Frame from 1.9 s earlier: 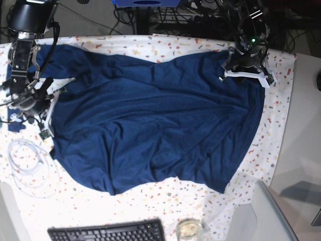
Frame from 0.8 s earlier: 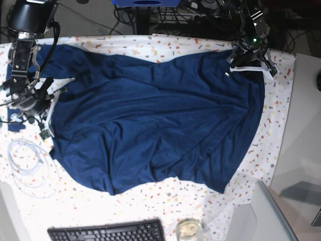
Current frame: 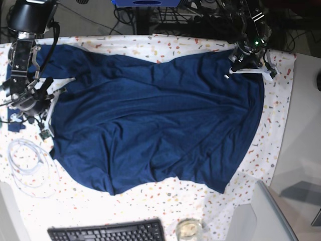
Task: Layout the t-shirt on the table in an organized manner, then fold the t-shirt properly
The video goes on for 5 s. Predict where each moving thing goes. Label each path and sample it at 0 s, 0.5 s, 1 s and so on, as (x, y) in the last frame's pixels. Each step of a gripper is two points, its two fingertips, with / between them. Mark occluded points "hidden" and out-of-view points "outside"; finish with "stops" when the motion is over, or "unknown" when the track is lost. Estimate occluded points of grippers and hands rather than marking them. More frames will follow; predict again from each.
dark blue t-shirt: (151, 116) (151, 116) (151, 116) (151, 116) (151, 116) (151, 116) (152, 116) (152, 116) (153, 116) (156, 119) (159, 120)
robot's left gripper: (249, 65)/(246, 68) (253, 68)/(247, 74) (252, 68)/(248, 74) (248, 67)/(243, 72) (248, 71)/(248, 71) (256, 71)/(255, 71) (257, 53)/(257, 54) (257, 54)/(257, 54) (258, 54)/(258, 54) (260, 58)/(260, 58) (261, 64)/(261, 64)
robot's right gripper: (49, 119)/(47, 120) (49, 121)/(47, 122) (49, 121)/(47, 122) (49, 121)/(47, 122) (49, 121)/(47, 122) (44, 109)/(42, 110) (63, 91)/(48, 94) (21, 102)/(8, 100) (15, 88)/(13, 88) (60, 124)/(59, 125) (132, 168)/(131, 169)

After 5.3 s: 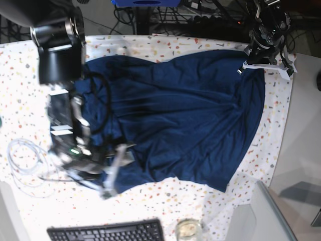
dark blue t-shirt: (160, 120) (160, 120) (160, 120) (160, 120) (162, 120) (162, 120) (162, 120) (161, 120) (159, 118) (150, 116) (144, 118)
robot's left gripper: (261, 63)/(260, 63) (260, 60)/(260, 61) (264, 59)/(263, 60) (265, 59)/(264, 59) (264, 61)/(264, 61) (269, 62)/(269, 62) (269, 62)/(269, 62) (269, 61)/(269, 62) (269, 61)/(269, 61) (268, 64)/(268, 64) (254, 87)/(254, 88)
robot's right gripper: (126, 166)/(104, 176) (61, 85)/(38, 94) (87, 75)/(66, 86) (80, 77)/(80, 77) (122, 94)/(121, 94) (61, 101)/(37, 105) (81, 85)/(65, 80) (84, 101)/(72, 91) (61, 88)/(61, 87) (23, 78)/(23, 78) (20, 90)/(20, 90)

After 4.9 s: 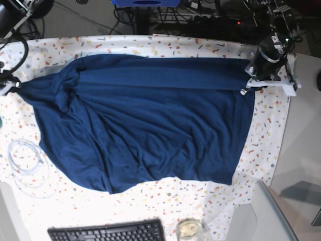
dark blue t-shirt: (144, 118) (145, 117) (145, 117) (145, 117) (143, 119) (141, 142) (128, 182) (110, 202) (111, 159) (118, 140) (123, 127)
robot's left gripper: (258, 85)/(258, 85) (254, 82)/(254, 82) (256, 83)/(256, 84) (256, 81)/(256, 81) (252, 86)/(252, 86) (236, 172)/(236, 173) outside outside (240, 132)/(239, 133) (248, 82)/(247, 82) (257, 69)/(257, 69)
robot's right gripper: (18, 90)/(18, 90) (36, 93)/(24, 86) (44, 82)/(26, 75) (44, 84)/(41, 84) (20, 91)/(19, 91) (26, 152)/(25, 151) outside outside (6, 122)/(6, 122) (26, 85)/(25, 85) (23, 79)/(22, 79)

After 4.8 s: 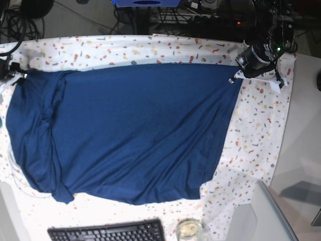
dark blue t-shirt: (122, 128) (124, 126) (127, 123) stops
robot's left gripper: (248, 70)/(248, 71) (255, 64)/(255, 64) (255, 60)/(254, 60) (265, 56)/(255, 70) (279, 66)/(267, 83) (272, 72)/(263, 90) (266, 86)/(266, 86) (260, 95)/(260, 95) (259, 100)/(259, 100) stops
robot's right gripper: (22, 82)/(21, 82) (24, 76)/(23, 76) (27, 75)/(26, 75) (28, 78)/(14, 72) (1, 97)/outside (19, 108)/(5, 99) (20, 106)/(7, 98) (19, 99)/(5, 91) (31, 108)/(16, 101) stops

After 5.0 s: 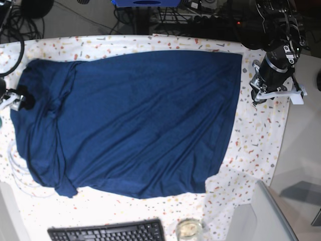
robot's left gripper: (260, 99)/(260, 99) (239, 104)/(239, 104) (238, 105)/(238, 105) (238, 105)/(238, 105) (238, 105)/(238, 105) (238, 105)/(238, 105) (238, 105)/(238, 105) (238, 103)/(238, 103) stops
robot's right gripper: (30, 109)/(15, 102) (28, 113)/(13, 106) (21, 110)/(20, 109) stops

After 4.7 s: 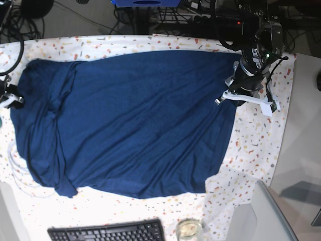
robot's left gripper: (238, 102)/(238, 102) (238, 102)/(238, 102) (237, 104)/(237, 104) (233, 104)/(232, 104) (221, 108)/(221, 108) (220, 102)/(220, 102) (221, 97)/(221, 97) (210, 100)/(210, 100) (211, 96)/(211, 96) (211, 95)/(211, 95) (211, 101)/(211, 101)
robot's right gripper: (20, 108)/(20, 108) (21, 108)/(20, 108) (21, 108)/(20, 108) (14, 108)/(14, 108) (13, 109)/(13, 109) (4, 125)/(4, 125) (18, 126)/(17, 126) (24, 124)/(24, 124) (25, 108)/(25, 108) (21, 107)/(21, 107) (8, 120)/(8, 119)

